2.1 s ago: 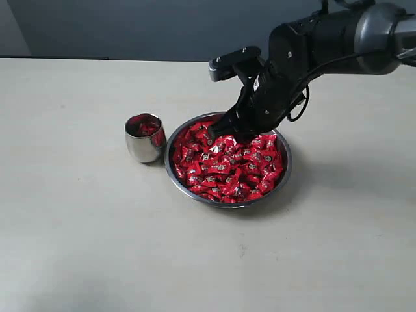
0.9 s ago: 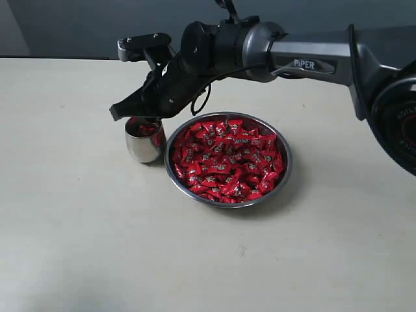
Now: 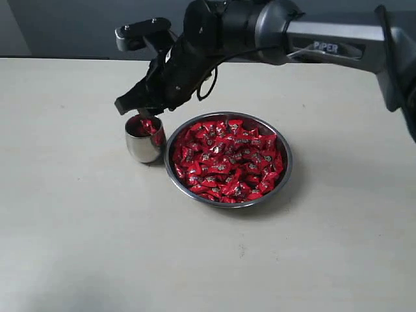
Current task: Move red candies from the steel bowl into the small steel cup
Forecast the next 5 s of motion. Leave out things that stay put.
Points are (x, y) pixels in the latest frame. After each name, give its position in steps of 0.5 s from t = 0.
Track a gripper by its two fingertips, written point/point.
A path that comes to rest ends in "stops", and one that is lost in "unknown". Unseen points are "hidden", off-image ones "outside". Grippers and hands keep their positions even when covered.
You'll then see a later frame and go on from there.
red wrapped candy: (241, 140) (241, 140) (241, 140) hidden (239, 136) hidden hidden (243, 134) hidden (237, 114) hidden
robot's right gripper: (136, 115)/(155, 108) (206, 119)/(225, 113) (226, 146)/(244, 140) (232, 145)/(232, 145) (231, 121)/(232, 121) (225, 142)/(245, 134) (238, 139)/(238, 139) (228, 133)/(243, 129) (227, 140)/(239, 136) (234, 116)/(234, 116) (227, 137)/(246, 132)

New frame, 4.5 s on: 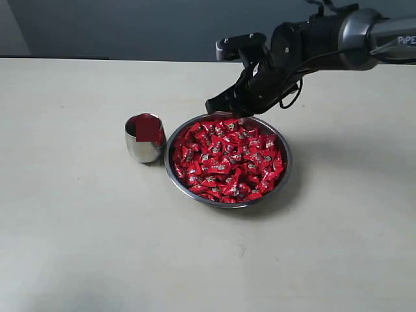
red wrapped candy: (237, 114) hidden hidden hidden hidden (138, 134) stops
robot's right gripper: (234, 116)/(234, 116) (227, 137)/(246, 132) (230, 137)/(239, 135) (177, 112)/(187, 108) (137, 126)/(147, 122) (130, 132)/(149, 125) (179, 96)/(198, 88) (218, 134)/(235, 127) (210, 156)/(227, 150) (207, 186)/(223, 176) (217, 194)/(242, 176)

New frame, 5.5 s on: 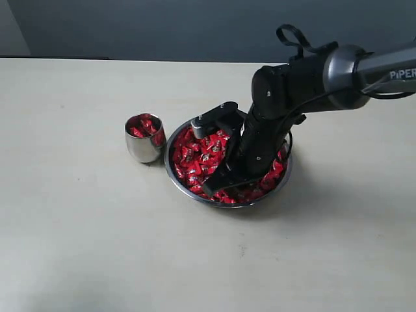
red wrapped candy: (239, 192) (213, 152) (179, 133) (140, 129) (139, 124) stops
robot's right gripper: (224, 197)/(234, 190) (221, 163)/(225, 161) (138, 103)/(143, 102) (122, 126)/(141, 119) (157, 102)/(177, 93) (222, 125)/(243, 114) (248, 143)/(268, 134) (215, 166)/(233, 158) (214, 176)/(230, 167) (222, 180)/(238, 170) (229, 167)/(229, 167)

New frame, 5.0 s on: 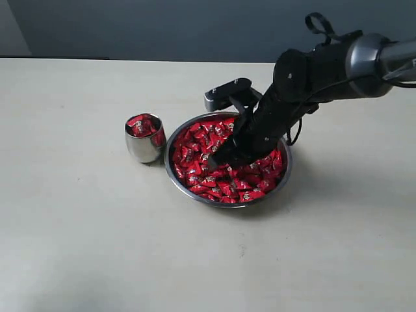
red wrapped candy: (234, 173) (236, 173) (235, 176) (235, 174) (234, 171) (233, 175) (231, 180) (218, 157) (164, 116) (148, 120) (148, 121)
robot's right gripper: (229, 167)/(229, 167) (228, 169)/(230, 168) (235, 172)/(235, 172) (234, 164)/(234, 164) (234, 153)/(234, 152) (227, 158)/(237, 152) (224, 190)/(237, 181) (230, 156)/(230, 156) (160, 100)/(160, 100) (148, 120)/(148, 120) (150, 114)/(168, 105)

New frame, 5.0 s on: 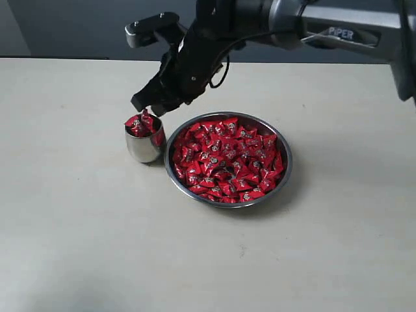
red wrapped candy: (148, 121) (148, 121) (148, 121) (148, 121) (148, 121) (148, 121) (147, 124) (146, 127) stops
red wrapped candy: (215, 148) (215, 148) hidden hidden (219, 133) (179, 118) (148, 115) (147, 120) (149, 122) (151, 120) (151, 118)
robot's right gripper: (150, 114)/(168, 105) (202, 137)/(220, 126) (213, 162)/(230, 152) (219, 152)/(236, 145) (228, 145)/(228, 145) (186, 103)/(186, 103) (143, 104)/(143, 104) (144, 124)/(144, 124) (136, 130)/(150, 123) (133, 99)/(141, 96) (223, 76)/(223, 76)

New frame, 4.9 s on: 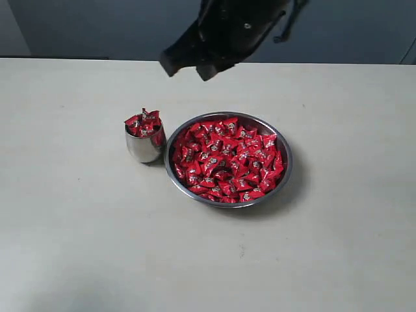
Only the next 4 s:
robot's right gripper: (198, 74)/(198, 74) (374, 96)/(374, 96) outside outside outside outside stops

